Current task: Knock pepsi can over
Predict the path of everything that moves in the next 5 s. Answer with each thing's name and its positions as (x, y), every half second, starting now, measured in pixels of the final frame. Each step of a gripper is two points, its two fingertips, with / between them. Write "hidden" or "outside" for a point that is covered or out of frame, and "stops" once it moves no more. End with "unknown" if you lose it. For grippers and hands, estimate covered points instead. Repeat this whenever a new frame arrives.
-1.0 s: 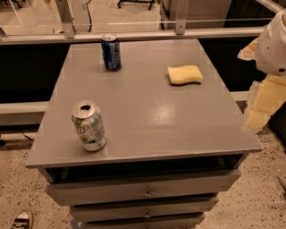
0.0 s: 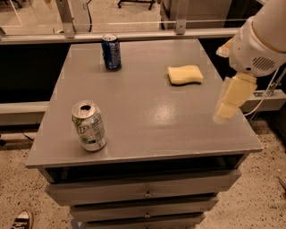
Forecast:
blue pepsi can: (111, 52) (111, 52) (111, 52) (111, 52) (111, 52) (111, 52) (111, 52) (111, 52) (114, 50) (119, 47) (125, 51)
robot gripper: (219, 121)/(217, 53) (187, 101)/(195, 43) (171, 88)/(182, 37) (153, 80)/(168, 36) (136, 72)/(154, 36) (120, 65)/(140, 36) (108, 61)/(124, 37) (103, 55)/(114, 40) (105, 51)/(109, 42) (111, 50)/(115, 39) (117, 55)/(120, 43)

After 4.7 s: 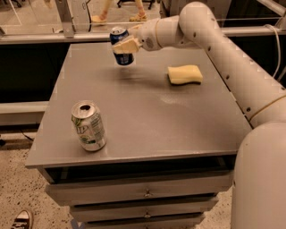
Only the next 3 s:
blue pepsi can: (122, 46) (127, 53) (128, 63) (128, 72) (124, 77) stops
robot gripper: (113, 49)/(117, 38) (119, 59)/(121, 46) (123, 71)/(122, 55) (124, 82)/(120, 63) (122, 87)/(114, 67) (131, 89)/(123, 55) (140, 90)/(132, 43)

